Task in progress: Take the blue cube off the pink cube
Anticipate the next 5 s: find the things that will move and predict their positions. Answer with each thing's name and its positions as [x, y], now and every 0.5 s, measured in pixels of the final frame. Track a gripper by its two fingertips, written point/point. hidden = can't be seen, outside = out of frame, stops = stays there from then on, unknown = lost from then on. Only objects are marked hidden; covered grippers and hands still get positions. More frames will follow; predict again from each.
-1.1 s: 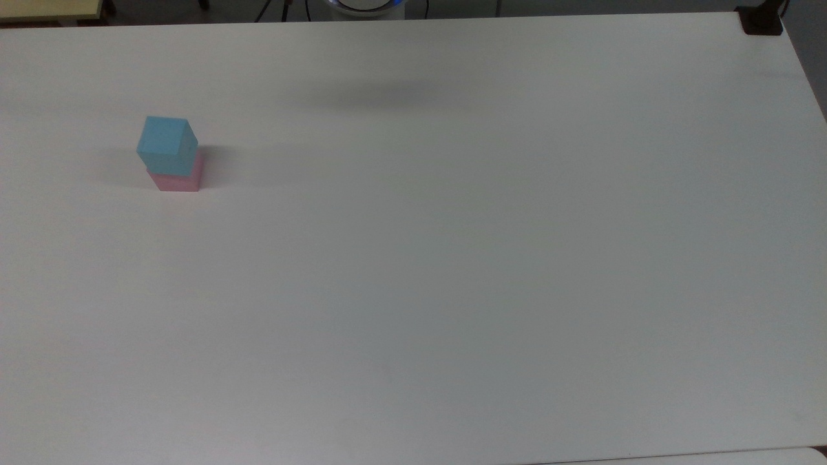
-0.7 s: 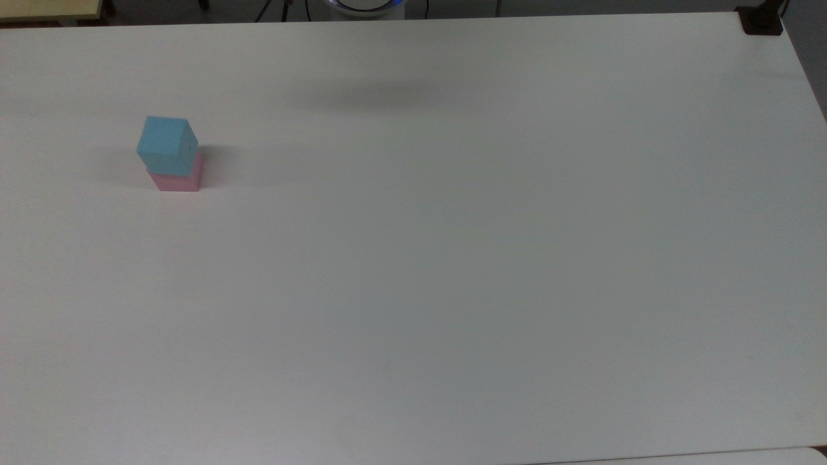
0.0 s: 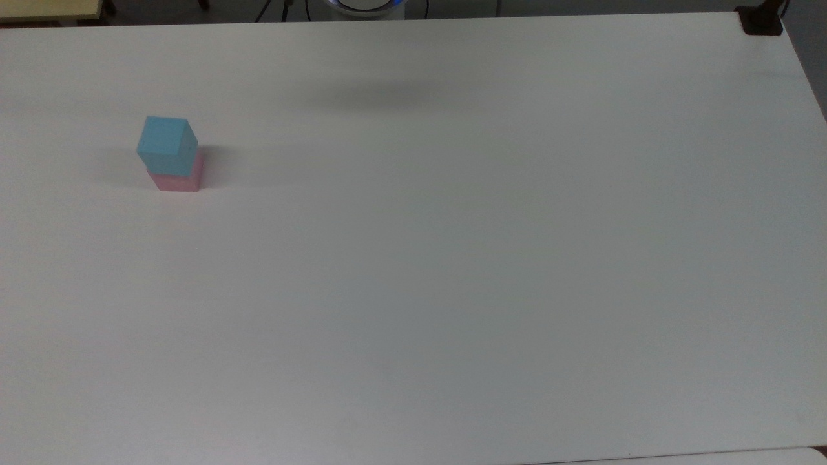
blue cube: [168, 146] [168, 146] [168, 146] [168, 146] [168, 146] [168, 145] [180, 140] [224, 148] [281, 189] [302, 204] [304, 205]
black two-finger gripper: outside outside [124, 25]/[201, 31] [123, 94]/[194, 101] [129, 131]/[195, 137] [140, 141]/[200, 148] [155, 138]/[204, 144] [199, 145]/[248, 151] [258, 186]/[303, 191] [276, 203]/[325, 207] [270, 204]/[331, 208]

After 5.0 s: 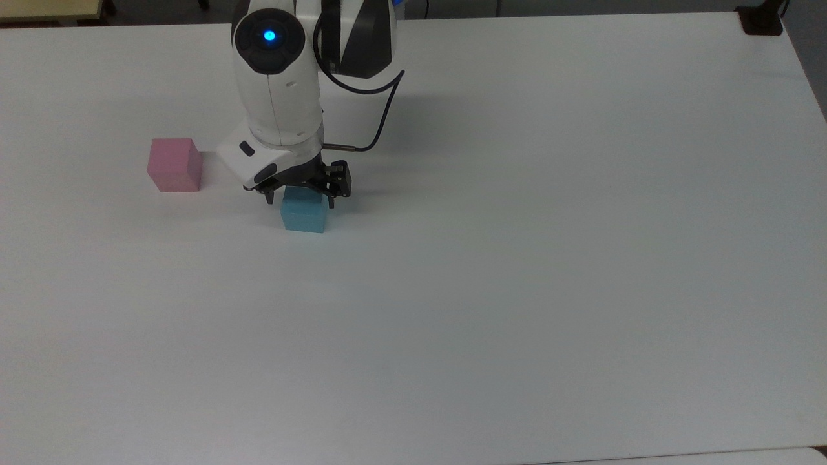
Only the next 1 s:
black two-finger gripper: [270, 204]/[331, 208] [248, 102]/[322, 110] outside

